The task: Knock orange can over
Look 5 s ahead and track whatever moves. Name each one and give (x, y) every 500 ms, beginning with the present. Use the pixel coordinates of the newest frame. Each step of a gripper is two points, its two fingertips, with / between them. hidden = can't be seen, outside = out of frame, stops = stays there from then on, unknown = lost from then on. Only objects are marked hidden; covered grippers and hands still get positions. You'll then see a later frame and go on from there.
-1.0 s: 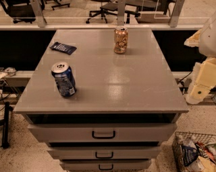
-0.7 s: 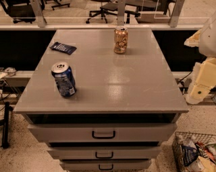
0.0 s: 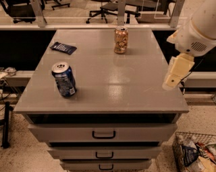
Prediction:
orange soda can: (121, 40) (121, 40) (121, 40) (121, 40) (121, 40) (121, 40) (121, 40) (121, 40) (118, 40) (117, 41) (116, 42)
robot gripper: (167, 87)/(168, 40) (151, 70)/(160, 30) (146, 64)/(158, 27) (140, 64)/(155, 31) (134, 61)/(151, 31) (128, 55)/(146, 29) (122, 49)/(141, 28) (111, 46)/(127, 28) (105, 47)/(118, 32) (105, 48)/(116, 33) (106, 46)/(113, 33)

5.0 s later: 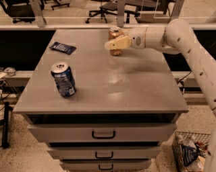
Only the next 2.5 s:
orange soda can: (116, 42) (110, 47) (97, 61) (102, 69) (102, 70) (99, 68)
robot gripper: (106, 46)/(113, 33) (106, 43)/(111, 33) (109, 40)/(107, 35) (104, 44)/(109, 36) (104, 46)/(115, 32) (106, 48)/(123, 26)

